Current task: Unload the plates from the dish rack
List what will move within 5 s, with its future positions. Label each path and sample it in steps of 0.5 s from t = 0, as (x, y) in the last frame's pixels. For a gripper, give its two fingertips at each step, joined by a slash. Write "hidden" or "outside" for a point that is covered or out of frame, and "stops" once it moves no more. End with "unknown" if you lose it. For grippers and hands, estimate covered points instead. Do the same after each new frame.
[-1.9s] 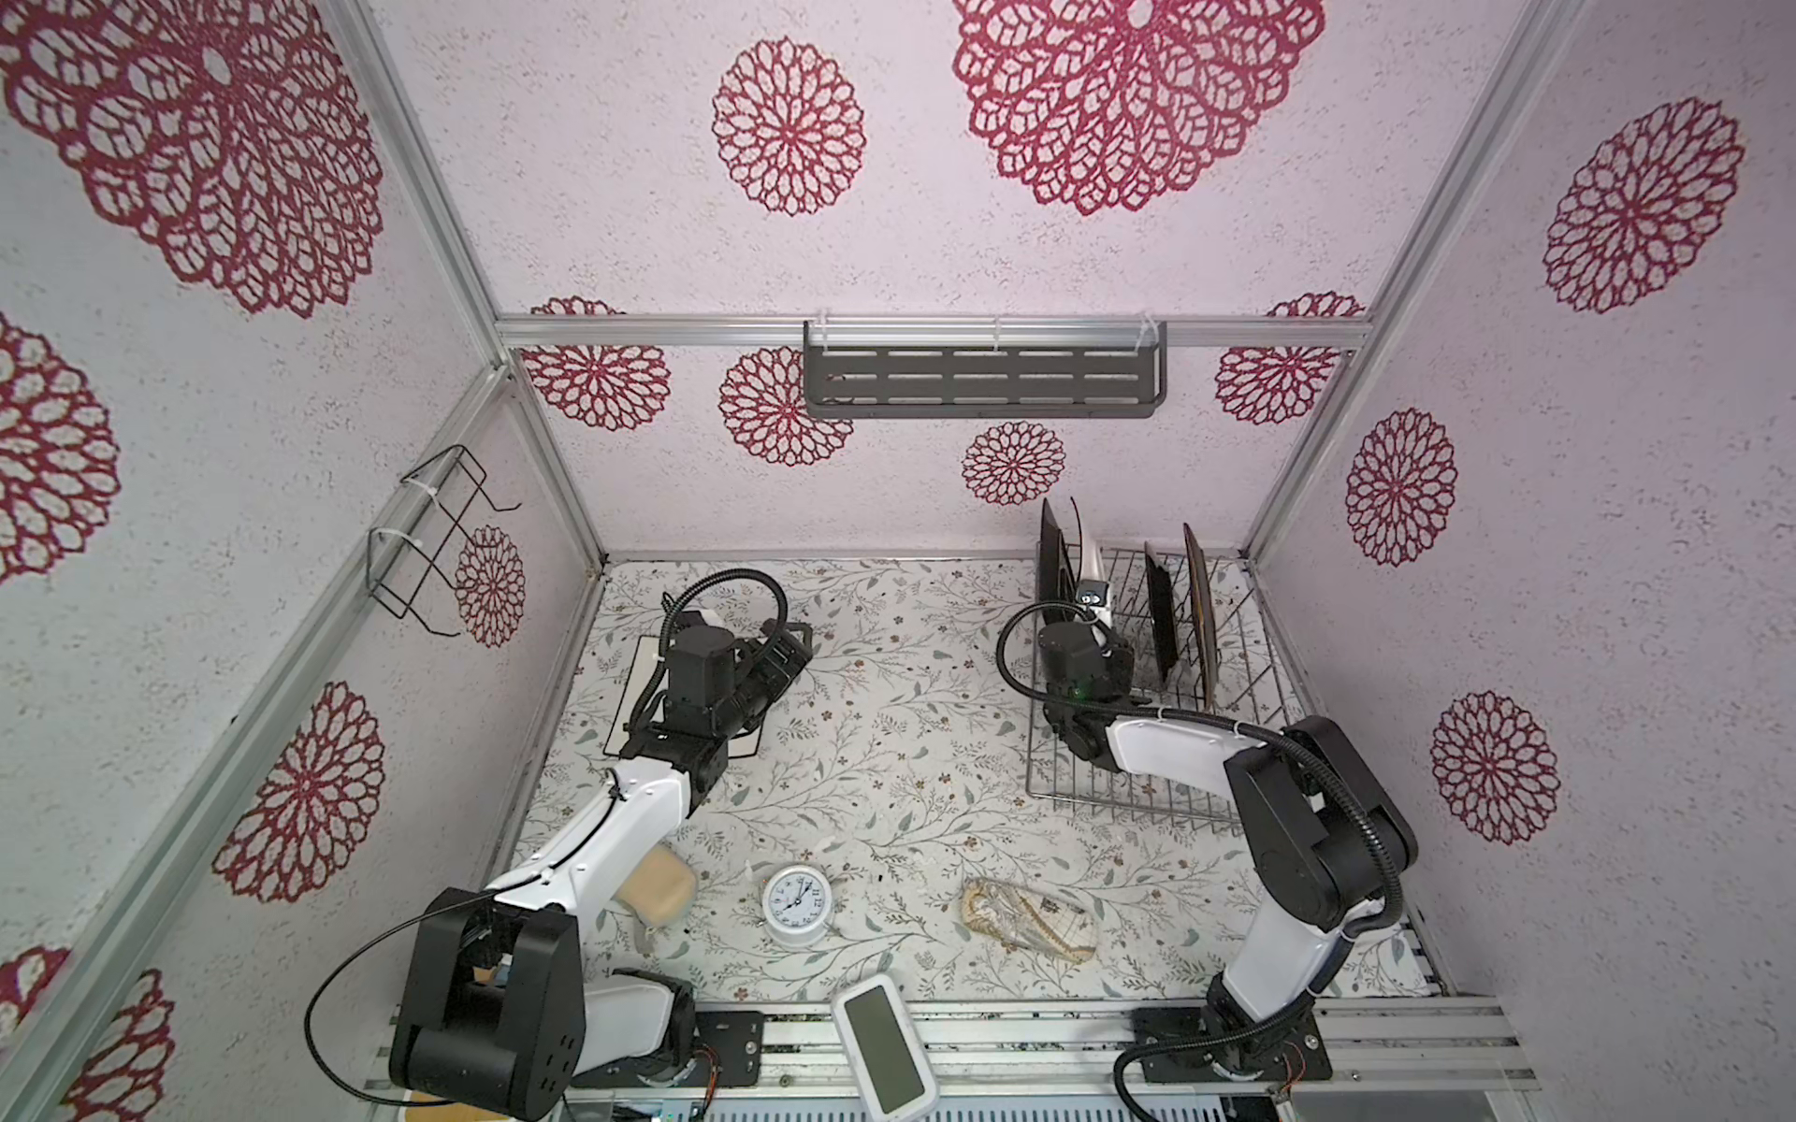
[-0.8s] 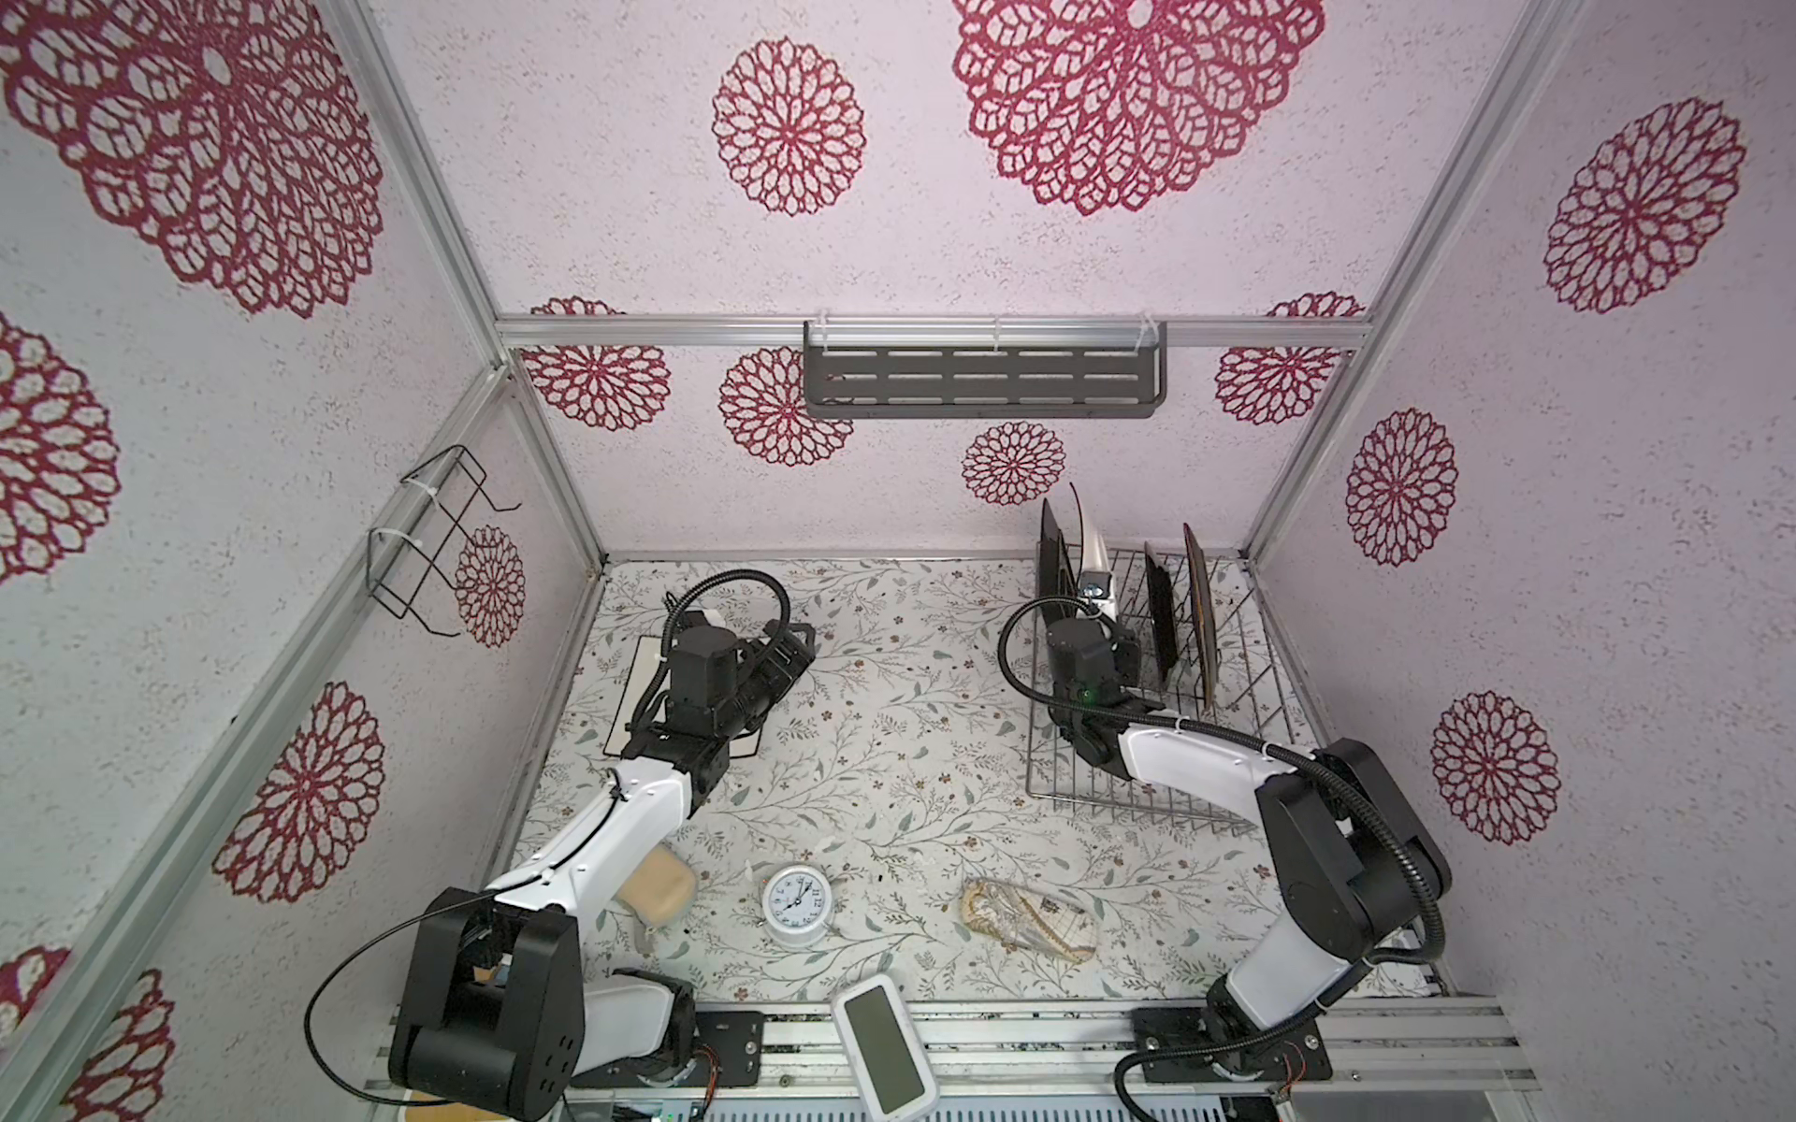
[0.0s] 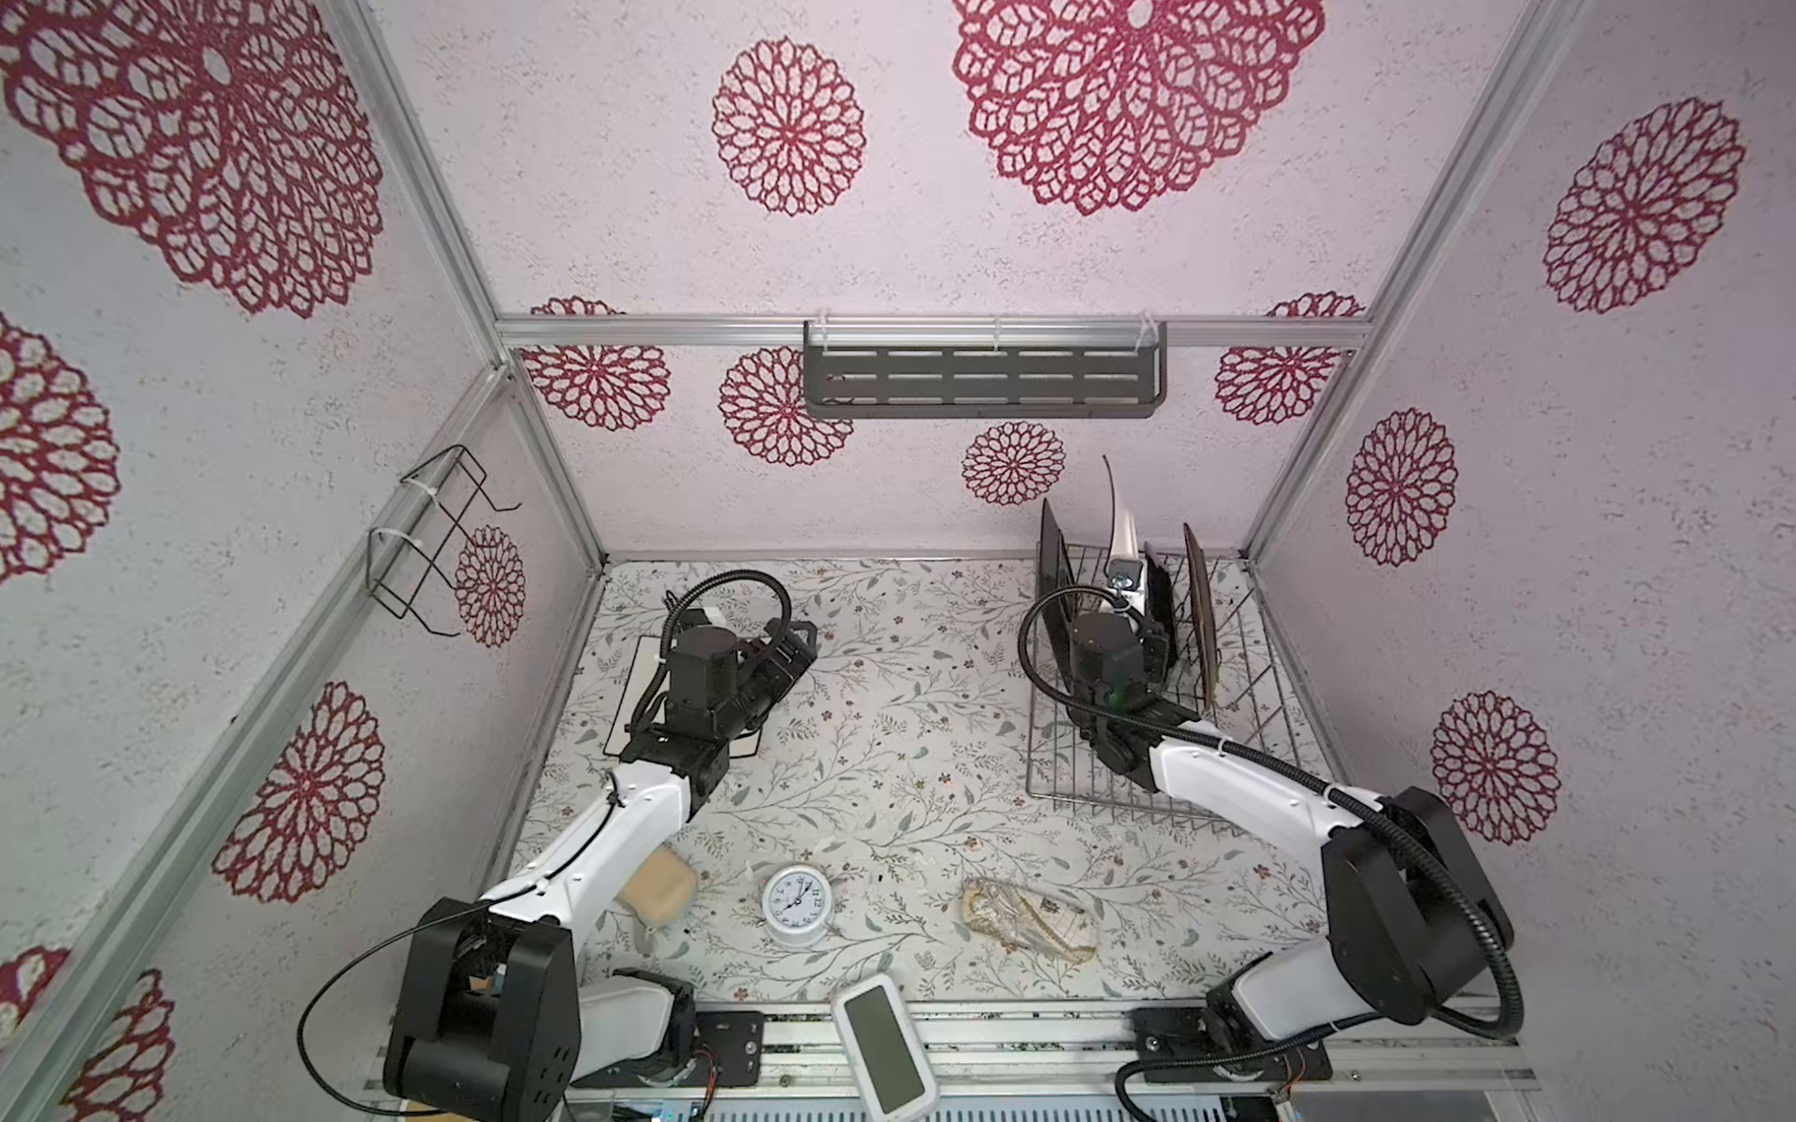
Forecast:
white square plate with black rim: (1120, 561) (1117, 550) (1112, 537) (1106, 525) (1050, 533) (987, 554) (937, 569) (918, 568) (899, 568) (884, 581) (884, 586)
robot's left gripper: (779, 674)/(815, 628) (781, 673)/(817, 627) (785, 674)/(822, 629) (790, 662)/(825, 616) (794, 658)/(828, 613) (804, 649)/(832, 604) (818, 648)/(841, 604) (826, 649)/(846, 605) (833, 638)/(845, 606) (838, 630)/(845, 610) (840, 623)/(843, 614)
robot's right gripper: (1130, 603)/(1142, 605) (1123, 599)/(1136, 600) (1122, 588)/(1136, 590) (1120, 579)/(1133, 583) (1066, 585)/(1077, 589) (1007, 598)/(1015, 602) (964, 606)/(969, 612) (943, 606)/(946, 612) (929, 605)/(931, 612) (917, 616)/(919, 623) (916, 621)/(917, 629)

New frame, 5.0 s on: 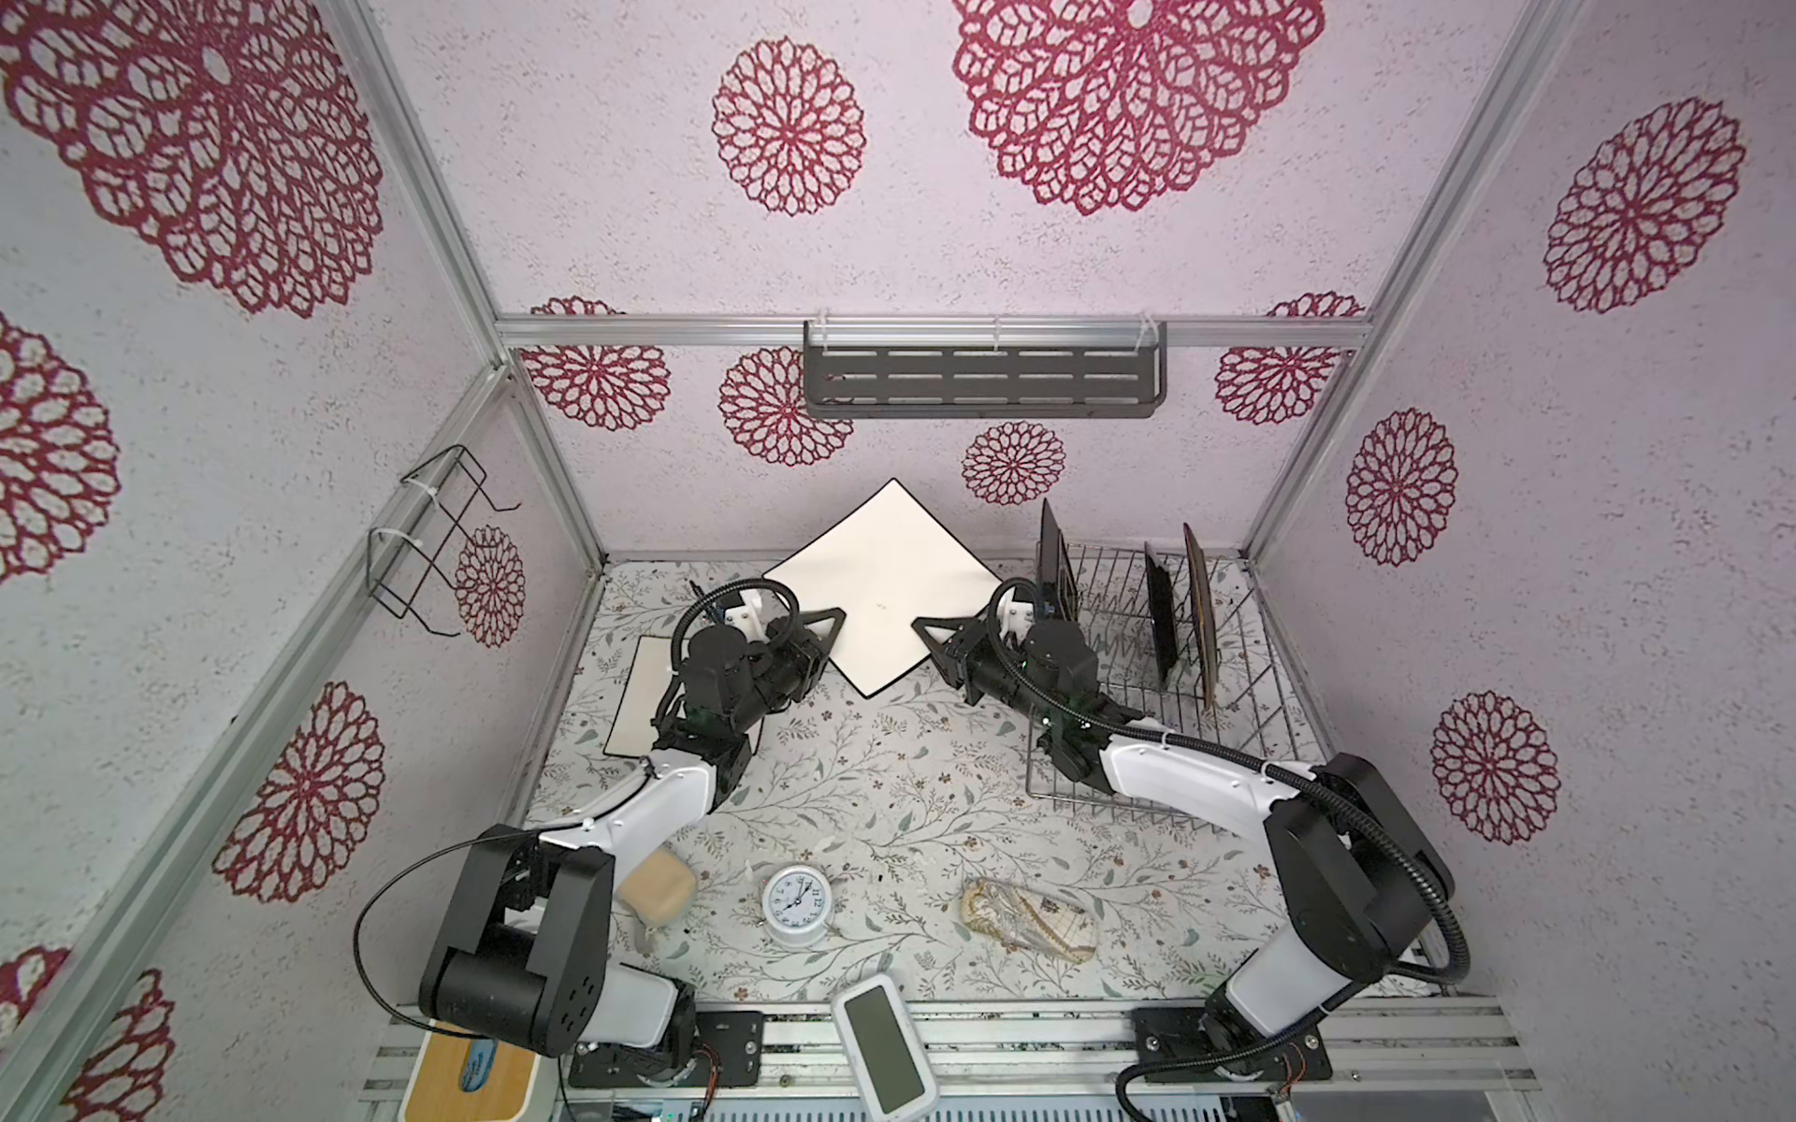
white square plate with black rim: (884, 586) (878, 590) (871, 594) (855, 601) (833, 608) (789, 638) (750, 657) (724, 665) (700, 673) (675, 680) (672, 684)
robot's left gripper: (840, 623)/(843, 614) (837, 620)/(839, 612) (823, 619)/(825, 612) (813, 628)/(814, 620) (787, 634)/(788, 626) (749, 667)/(751, 659) (717, 690)/(718, 682) (684, 710)/(684, 702) (662, 714)/(661, 705) (646, 722)/(645, 713) (645, 727)/(644, 718)
robot's right gripper: (916, 621)/(917, 629) (917, 607)/(919, 627) (912, 607)/(916, 635) (916, 609)/(919, 641) (921, 606)/(922, 638) (928, 601)/(930, 632) (926, 618)/(933, 648) (910, 633)/(926, 659) (888, 642)/(911, 665) (870, 656)/(898, 675) (859, 677)/(889, 695)

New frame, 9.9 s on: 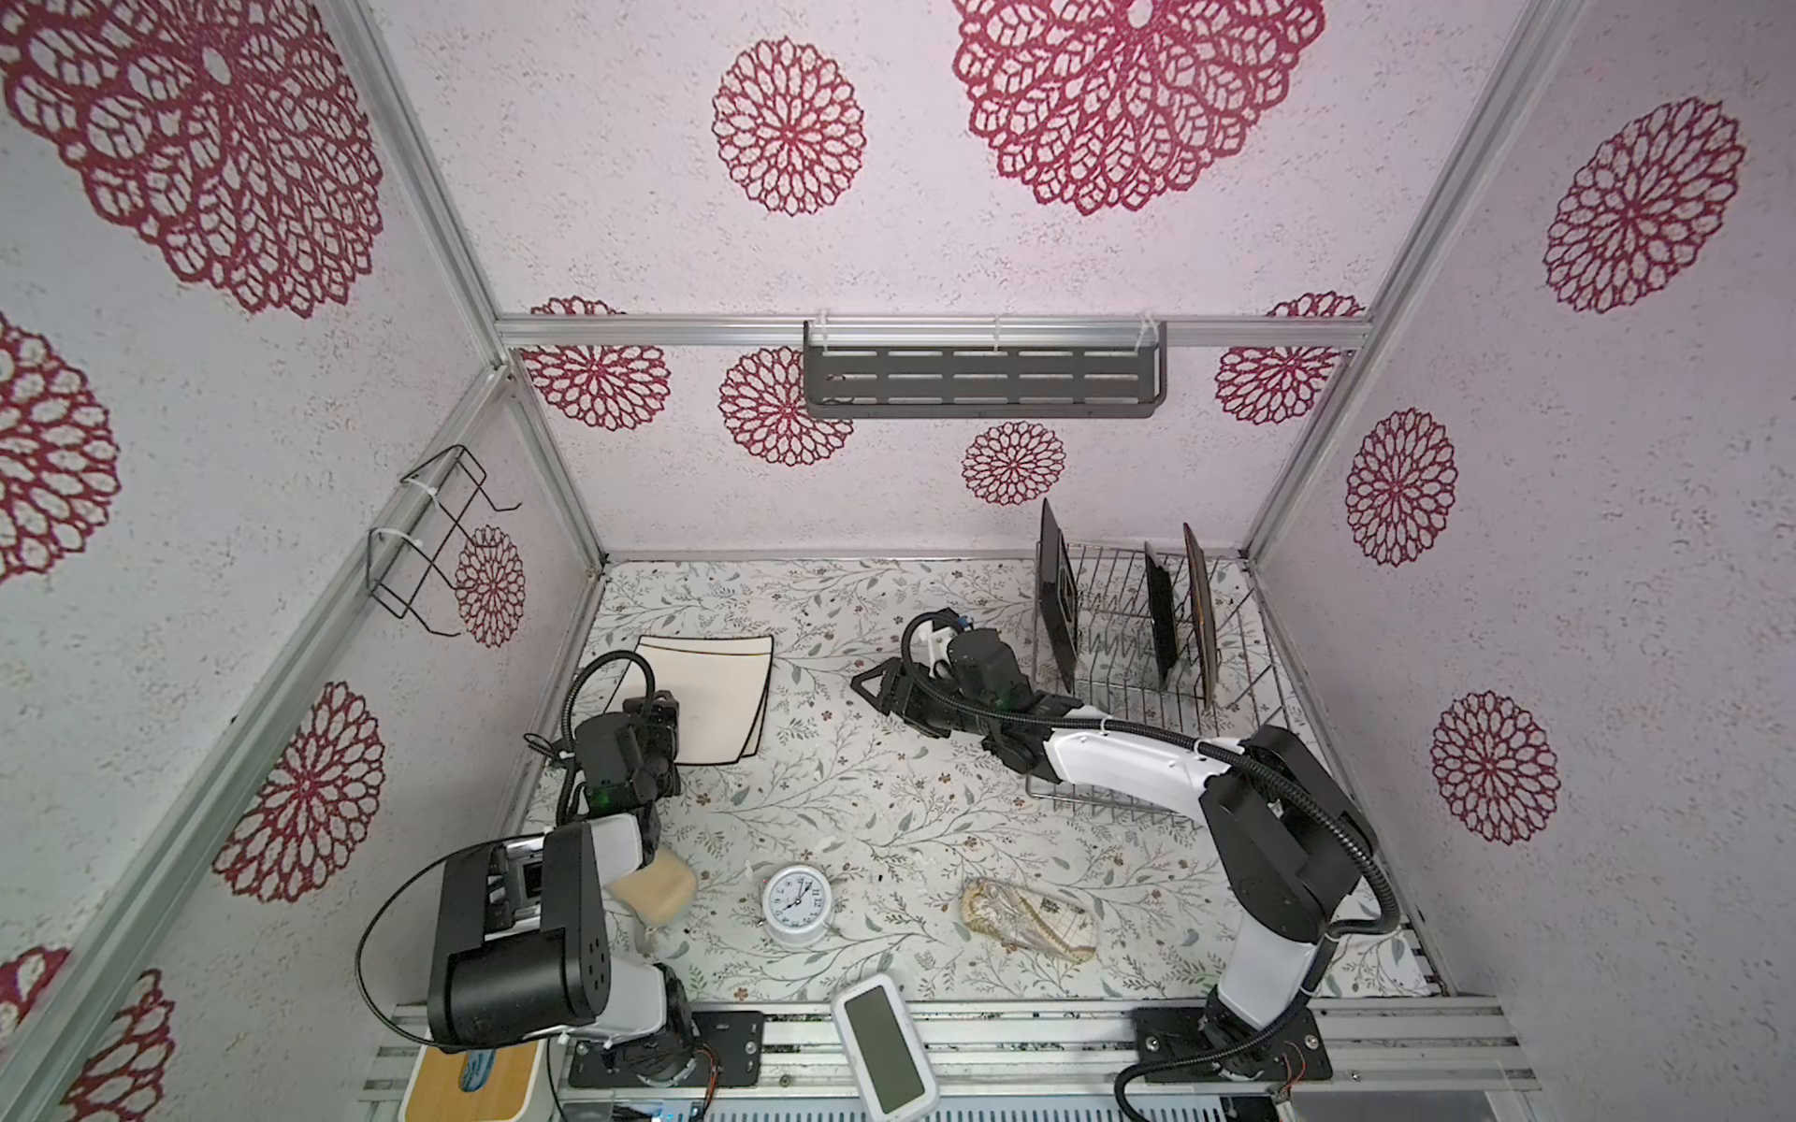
robot's left gripper: (669, 750)/(668, 693) (676, 751)/(675, 691) (678, 744)/(678, 684) (679, 749)/(680, 688) (675, 753)/(680, 690) (677, 763)/(685, 699) (677, 763)/(687, 698) (678, 763)/(689, 698) (675, 763)/(685, 698) (673, 758)/(689, 694) (687, 718)/(724, 664)
robot's right gripper: (852, 684)/(884, 701) (852, 684)/(884, 701) (852, 684)/(884, 701) (852, 684)/(884, 701) (852, 684)/(884, 700) (855, 689)/(887, 705) (859, 684)/(890, 700) (865, 688)/(896, 705) (869, 691)/(900, 708) (877, 693)/(908, 709) (912, 678)/(955, 683)

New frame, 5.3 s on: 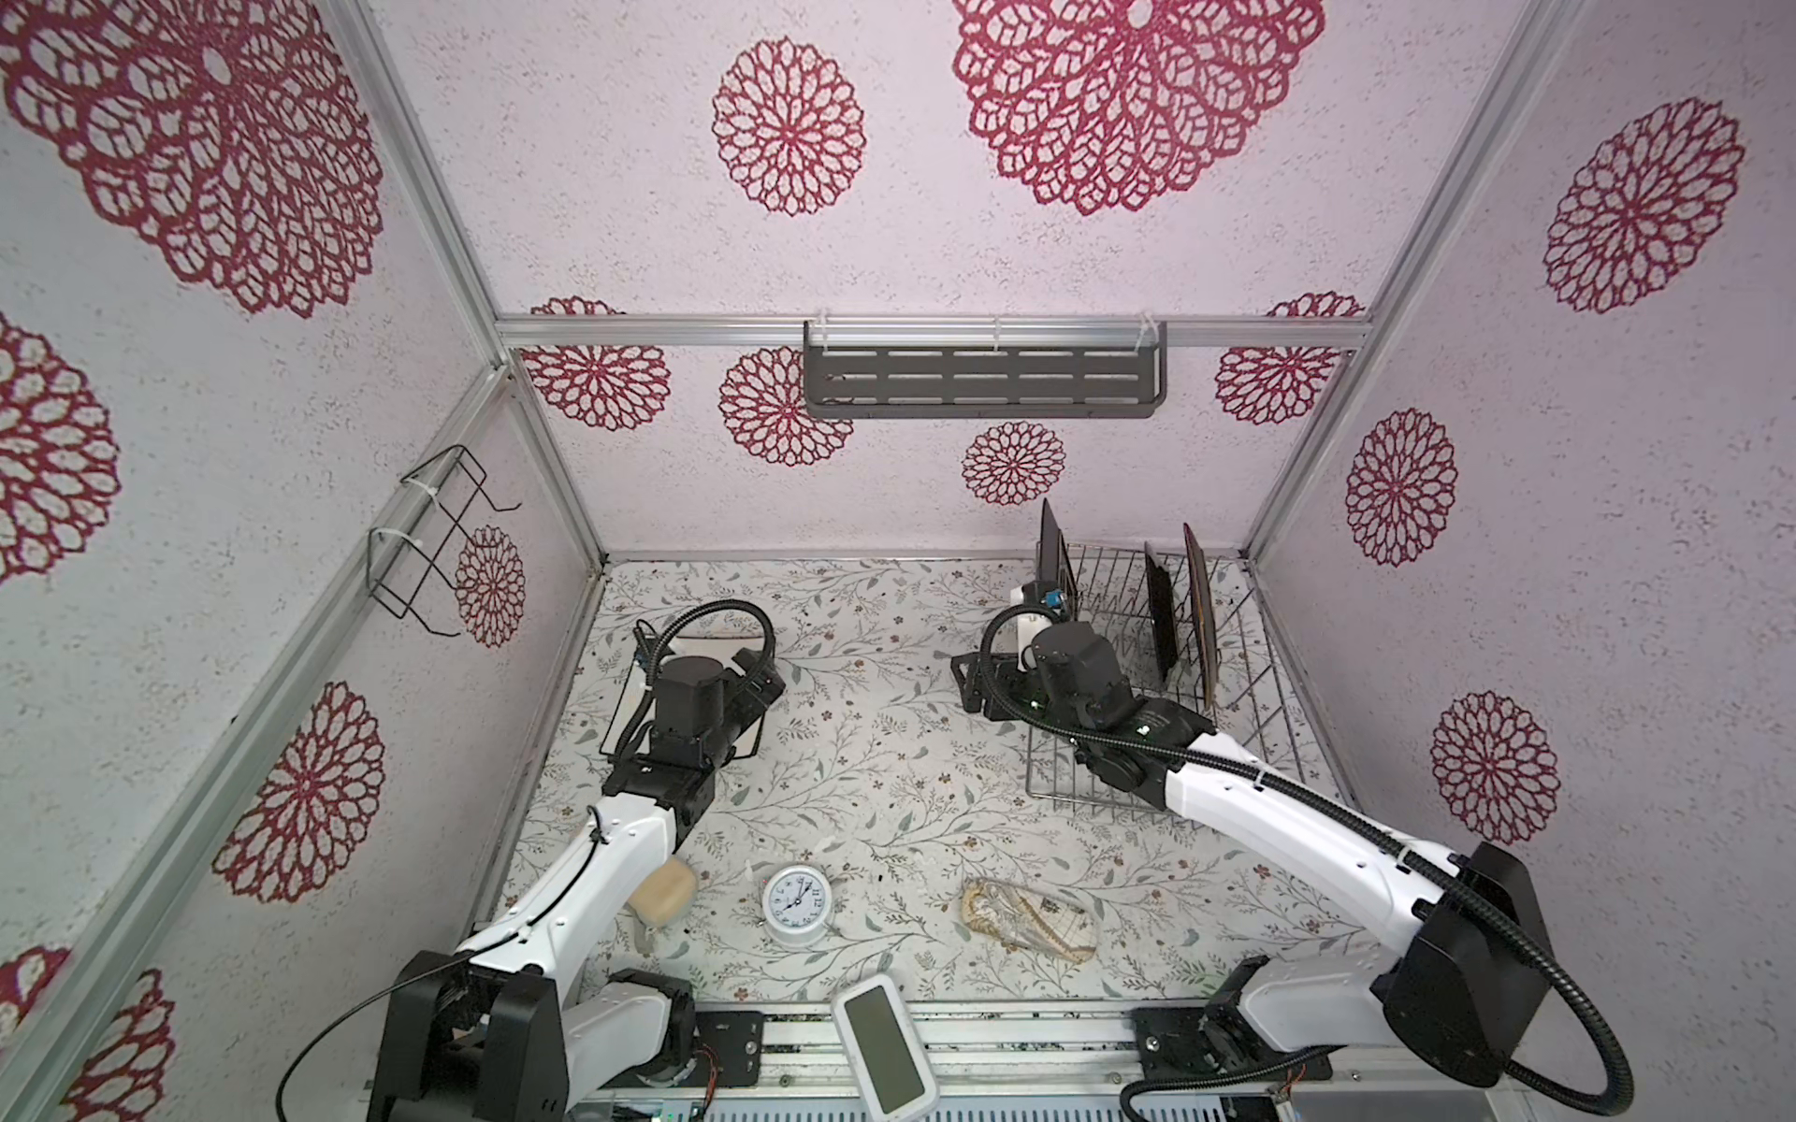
robot's left gripper: (721, 703)/(767, 656) (762, 693)/(809, 652) (777, 685)/(823, 645) (780, 683)/(826, 644) (782, 683)/(828, 644) (789, 686)/(834, 648) (798, 684)/(842, 647) stops
robot's right gripper: (953, 663)/(1009, 663) (1070, 658)/(1136, 660) (1170, 664)/(1242, 672) (1187, 681)/(1255, 689) (1175, 645)/(1239, 652) (1160, 649)/(1223, 657) (1111, 641)/(1171, 646) (1064, 627)/(1122, 629) (1033, 622)/(1091, 620) (1033, 613)/(1068, 610) (1039, 601)/(1065, 598)

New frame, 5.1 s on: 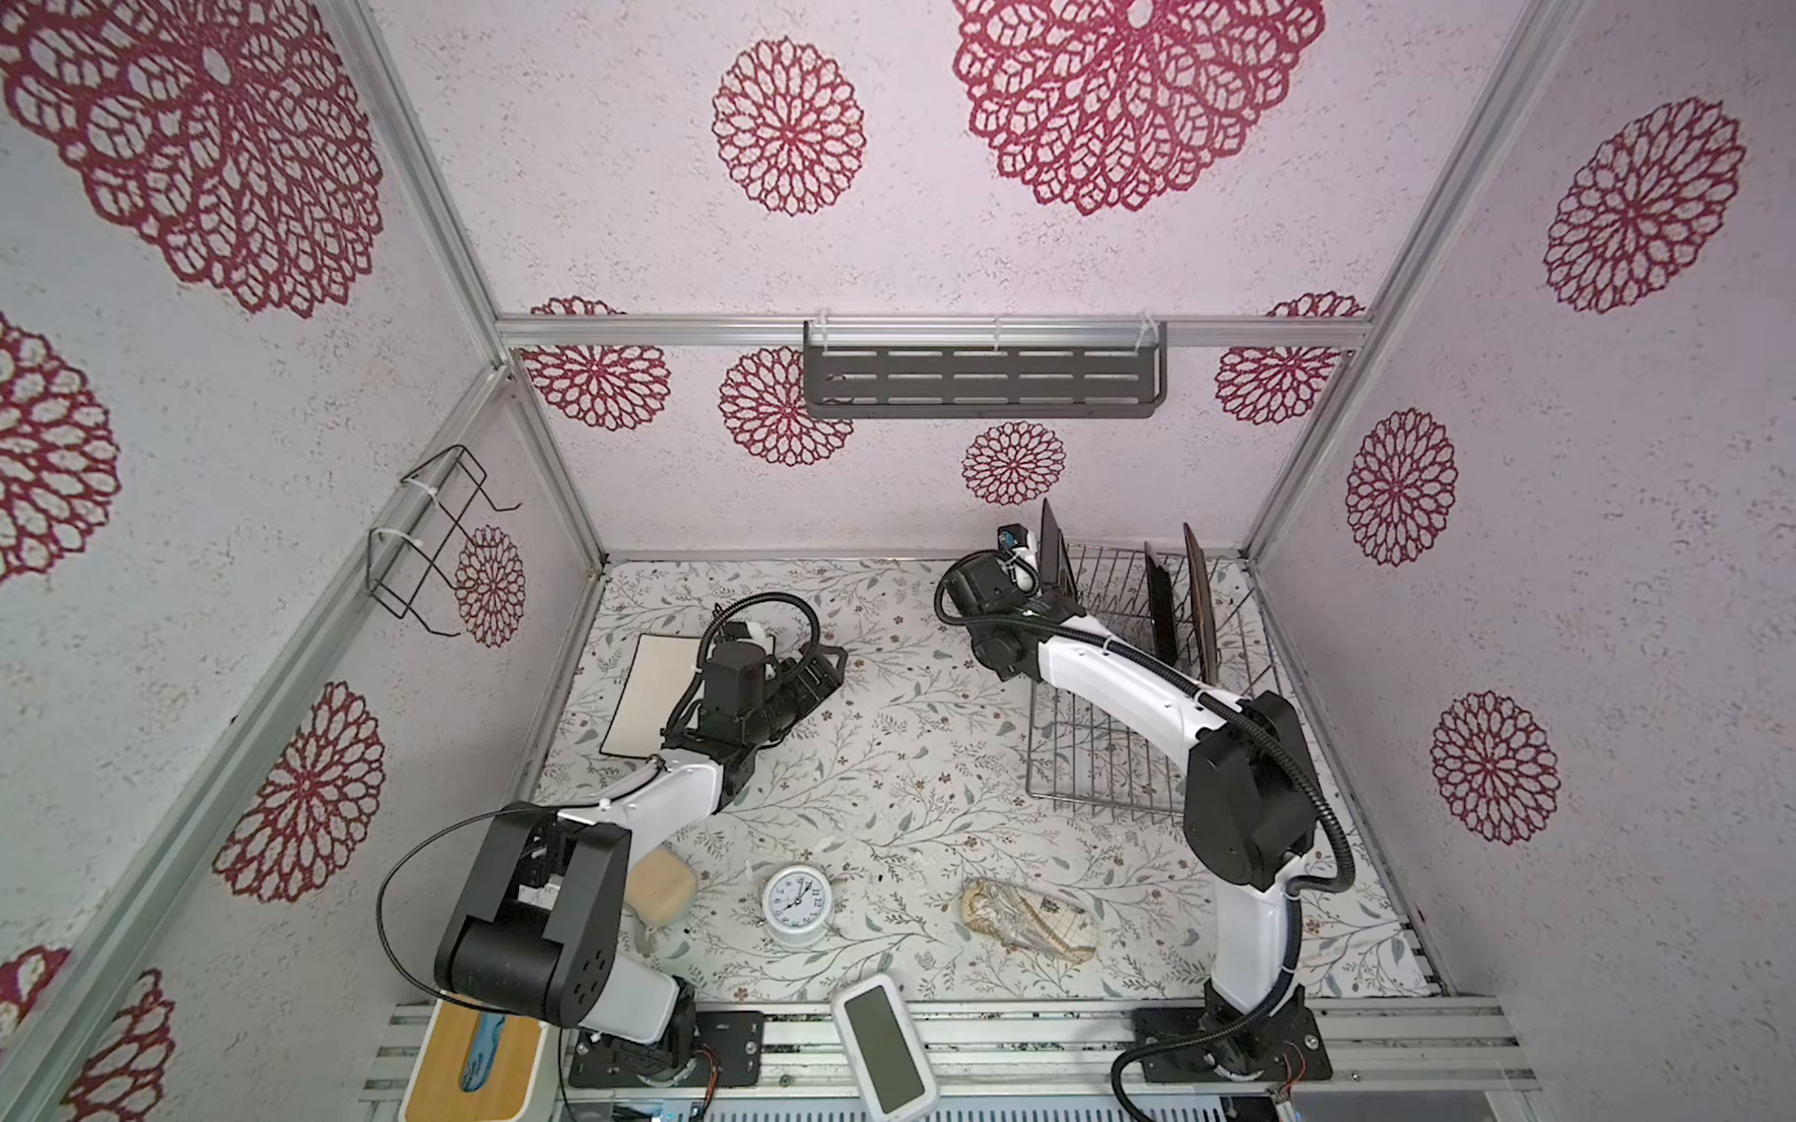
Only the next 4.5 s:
robot's right gripper: (1038, 602)/(1063, 599) (1048, 599)/(1062, 598) (1056, 596)/(1065, 596) (1056, 595)/(1062, 595) (1054, 595)/(1061, 594) (1055, 594)/(1061, 593) (1053, 585)/(1059, 584) (1058, 569)/(1065, 568) (1089, 558)/(1097, 558) (1099, 591)/(1107, 591)

